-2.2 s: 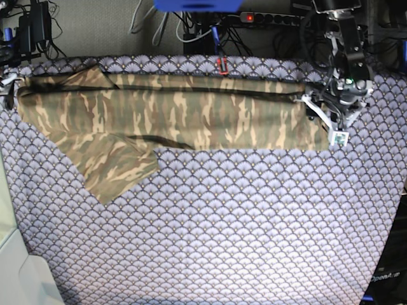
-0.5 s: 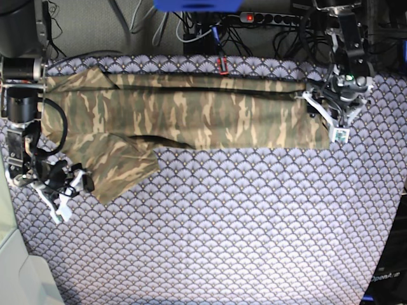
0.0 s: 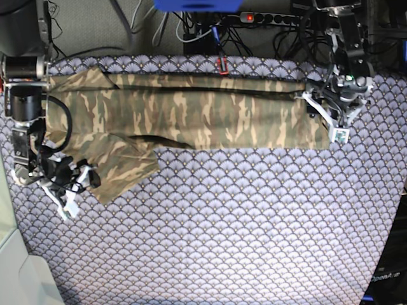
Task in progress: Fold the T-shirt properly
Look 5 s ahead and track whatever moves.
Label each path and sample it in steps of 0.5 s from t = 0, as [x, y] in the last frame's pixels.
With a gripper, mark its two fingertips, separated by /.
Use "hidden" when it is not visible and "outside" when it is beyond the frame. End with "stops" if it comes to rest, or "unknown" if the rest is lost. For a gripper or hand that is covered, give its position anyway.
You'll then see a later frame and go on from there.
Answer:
camouflage T-shirt: [162, 119] [161, 120] [162, 118] [172, 114] [173, 108] [172, 107] [171, 106] [171, 106] [171, 105] [173, 104] [174, 104]
robot's left gripper: [327, 116]/[308, 113] [326, 116]/[308, 113] [326, 116]/[308, 114] [326, 116]/[307, 114] [327, 115]/[309, 113] [329, 113]/[311, 109] [329, 112]/[311, 109] [327, 112]/[309, 108] [332, 106]/[314, 102] [332, 106]/[314, 102] [346, 107]/[321, 102]
robot's right gripper: [99, 183]/[87, 188] [92, 187]/[91, 188] [78, 174]/[77, 175] [61, 141]/[59, 142] [42, 116]/[40, 116] [50, 106]/[48, 106] [56, 92]/[52, 93] [51, 85]/[36, 88] [34, 111]/[19, 113] [49, 100]/[48, 100] [52, 103]/[51, 103]

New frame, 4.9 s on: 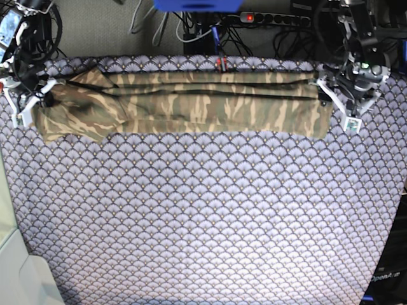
camouflage T-shirt: [174, 104] [174, 104] [172, 104] [165, 105] [148, 107] [132, 107] [131, 107] [129, 108] [129, 108] stops
robot's left gripper: [344, 107]/[322, 103] [337, 109]/[310, 105] [326, 107]/[302, 105] [308, 107]/[305, 107] [231, 126]/[228, 124] [162, 114]/[159, 112] [157, 119]/[153, 117] [140, 114]/[137, 112] [149, 127]/[116, 105] [193, 133]/[188, 131] [207, 122]/[197, 119]
robot's right gripper: [51, 103]/[50, 103] [52, 104]/[51, 104] [52, 104]/[51, 104] [52, 104]/[51, 104] [52, 104]/[51, 104] [52, 103]/[51, 103] [52, 103]/[51, 103] [56, 104]/[55, 104] [56, 104]/[55, 104] [55, 104]/[54, 104] [24, 112]/[22, 112]

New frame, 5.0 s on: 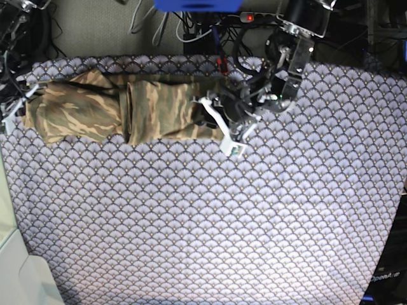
camouflage T-shirt: [126, 108] [126, 108] [126, 108] [126, 108] [126, 108] [126, 108] [126, 108] [126, 108] [127, 108] [129, 109] [133, 113]
robot's left gripper: [207, 122]/[197, 119] [208, 122]/[196, 118] [208, 121]/[196, 117] [208, 121]/[195, 117] [208, 121]/[195, 118] [208, 121]/[195, 118] [208, 120]/[196, 117] [208, 119]/[196, 116] [208, 119]/[196, 115] [208, 125]/[195, 120] [229, 122]/[216, 118]
robot's right gripper: [24, 112]/[22, 112] [30, 114]/[15, 114] [24, 112]/[10, 112] [26, 119]/[9, 118] [29, 113]/[14, 109] [34, 114]/[20, 110] [35, 109]/[20, 105] [42, 112]/[30, 107] [55, 110]/[44, 107] [46, 117]/[43, 117] [64, 117]/[61, 118]

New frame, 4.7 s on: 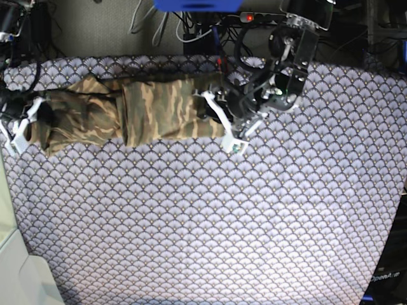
camouflage T-shirt: [130, 111] [135, 115] [145, 119] [147, 120] [145, 127] [148, 130] [157, 132] [167, 130] [170, 129] [178, 128] [180, 126]
robot's left gripper: [210, 118]/[197, 113] [236, 119]/[222, 116] [235, 117]/[222, 114] [227, 108]/[225, 108] [226, 115]/[224, 115] [221, 123]/[220, 124] [217, 130]/[215, 130] [218, 129]/[216, 129] [219, 125]/[217, 125] [222, 124]/[220, 124] [222, 124]/[220, 124]
robot's right gripper: [53, 118]/[49, 119] [64, 126]/[61, 128] [87, 126]/[84, 128] [90, 129]/[86, 131] [90, 138]/[86, 140] [108, 140]/[105, 142] [147, 138]/[144, 142] [163, 132]/[160, 136] [179, 129]/[177, 133] [200, 125]/[198, 128] [208, 120]/[205, 124]

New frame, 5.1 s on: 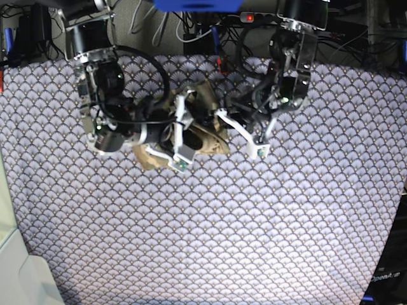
camouflage T-shirt: [181, 126] [182, 125] [183, 124] [189, 121] [188, 121] [190, 120] stops
robot's left gripper: [222, 124]/[220, 124] [226, 119]/[224, 119] [226, 121]/[224, 121] [236, 121]/[230, 121] [244, 119]/[222, 119] [246, 110]/[246, 110] [251, 82]/[251, 82] [233, 85]/[233, 85] [241, 81]/[240, 81] [262, 78]/[262, 78] [244, 73]/[244, 73]
robot's right gripper: [209, 117]/[202, 127] [215, 119]/[204, 134] [222, 113]/[213, 131] [230, 115]/[221, 133] [190, 142]/[178, 156] [196, 130]/[186, 141] [202, 128]/[192, 135] [200, 130]/[194, 135] [215, 111]/[210, 118] [223, 116]/[218, 121] [234, 122]/[229, 131]

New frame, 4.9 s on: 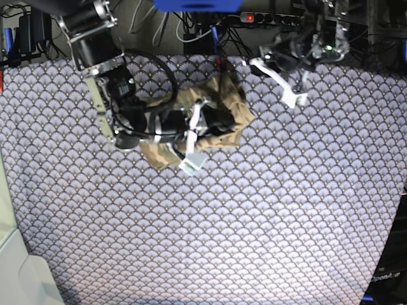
camouflage T-shirt: [193, 121] [188, 125] [184, 132] [178, 143] [173, 153] [176, 152] [177, 151] [177, 152] stops
robot's left gripper: [251, 71]/[251, 71] [233, 77]/[233, 77] [215, 109]/[215, 109] [218, 130]/[218, 130] [218, 144]/[218, 144] [210, 182]/[210, 182] [273, 179]/[273, 179] [228, 148]/[228, 148] [205, 164]/[205, 164] [218, 169]/[218, 169] [167, 139]/[167, 139]
robot's right gripper: [231, 122]/[226, 128] [188, 132]/[182, 141] [124, 146]/[117, 153] [121, 159]/[114, 164] [124, 159]/[117, 163] [156, 103]/[149, 111] [111, 117]/[104, 125] [118, 137]/[110, 144] [146, 104]/[139, 112] [108, 158]/[99, 165] [134, 175]/[126, 184]

